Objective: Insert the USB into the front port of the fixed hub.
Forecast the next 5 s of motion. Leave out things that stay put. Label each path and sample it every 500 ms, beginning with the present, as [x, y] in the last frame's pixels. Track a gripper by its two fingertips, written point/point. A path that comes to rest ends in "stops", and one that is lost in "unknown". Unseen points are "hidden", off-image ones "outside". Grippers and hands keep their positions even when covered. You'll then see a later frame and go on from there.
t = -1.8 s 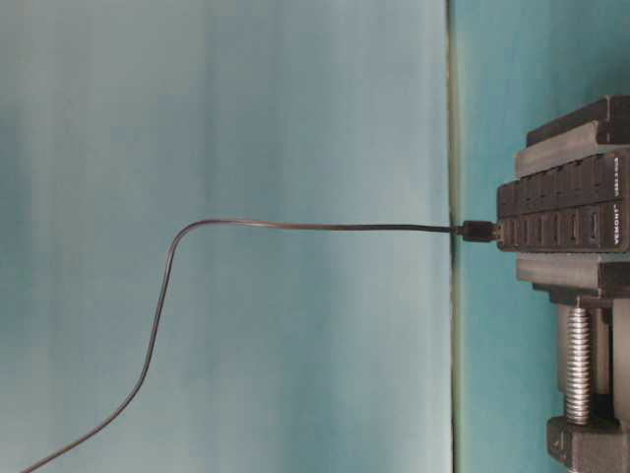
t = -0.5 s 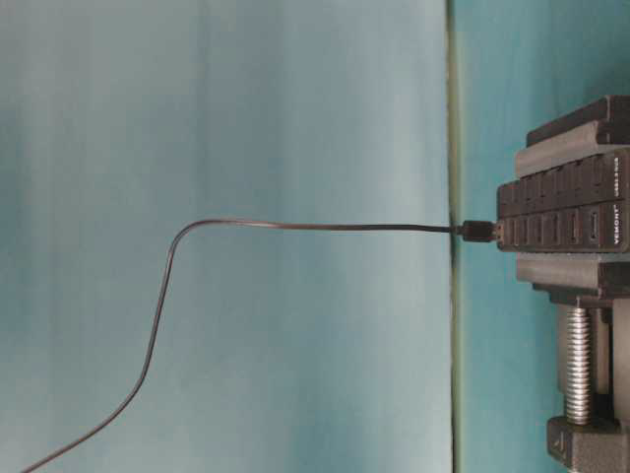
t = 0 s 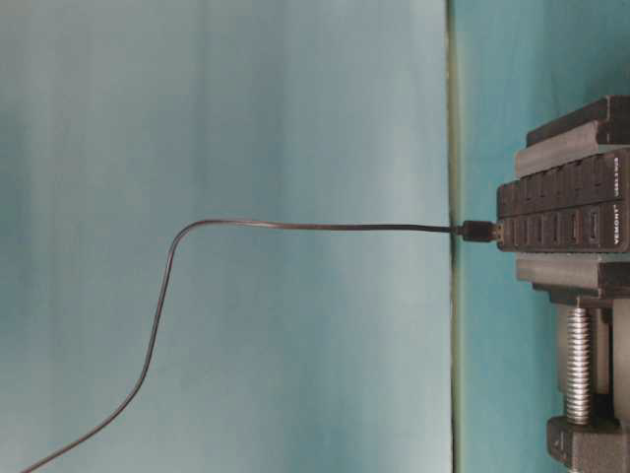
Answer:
robot's right gripper: outside [350, 20]/[350, 20] [374, 77]/[374, 77] [398, 147]/[398, 147] [421, 182]/[420, 182] [429, 196]/[429, 196] [436, 206]/[419, 203] [452, 232]/[419, 225] [471, 248]/[436, 238] [469, 247]/[442, 240] [462, 248]/[455, 246]

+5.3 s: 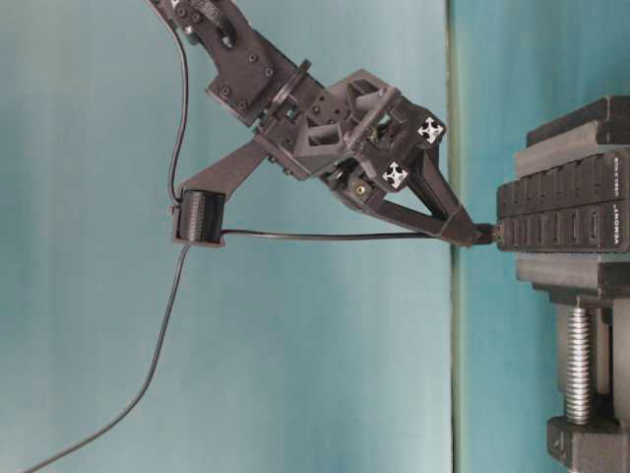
black USB plug with cable: [483, 234] [482, 234] [434, 233] [396, 236] [401, 233] [411, 235] [424, 234] [468, 234] [510, 232] [536, 227] [544, 226]
robot's right gripper: [461, 249]/[456, 248] [460, 249]/[455, 248] [414, 242]/[411, 241] [362, 246]/[360, 246] [374, 243]/[371, 242] [383, 245]/[380, 245] [388, 244]/[386, 243] [443, 248]/[440, 248] [481, 247]/[476, 247] [509, 246]/[504, 246] [516, 243]/[511, 243]

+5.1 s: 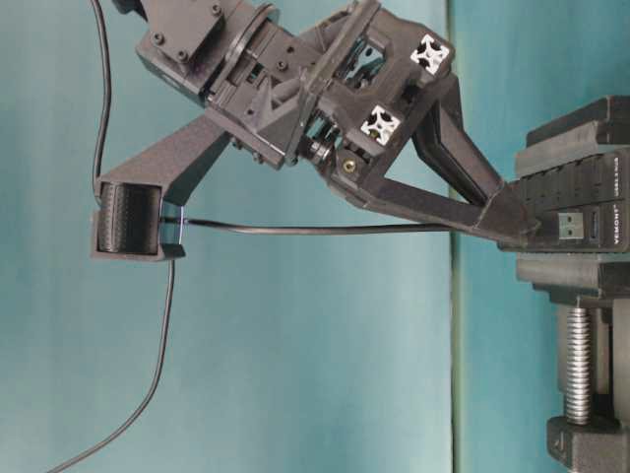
black USB plug with cable: [544, 227] [554, 227] [558, 228] [558, 228] [558, 228] [558, 229] [561, 231] [570, 227] [573, 226] stops
robot's right gripper: [518, 243]/[512, 243] [528, 243]/[522, 243] [535, 242]/[530, 242] [543, 227]/[537, 228] [542, 227]/[536, 227] [534, 247]/[529, 247] [542, 242]/[536, 242] [555, 231]/[549, 231] [556, 231]/[550, 231] [583, 219]/[576, 219] [586, 218]/[579, 218]

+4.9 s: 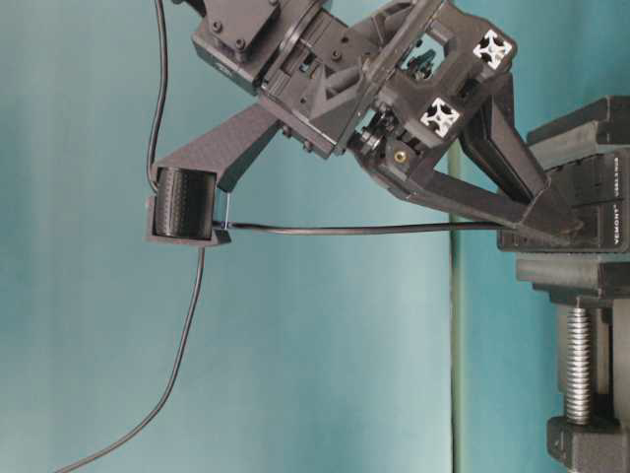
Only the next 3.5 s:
robot's right gripper: [586, 217]/[579, 217] [576, 223]/[568, 224] [575, 236]/[523, 239] [558, 238]/[509, 240] [523, 211]/[480, 218] [479, 168]/[444, 184] [487, 163]/[449, 183] [491, 160]/[452, 182]

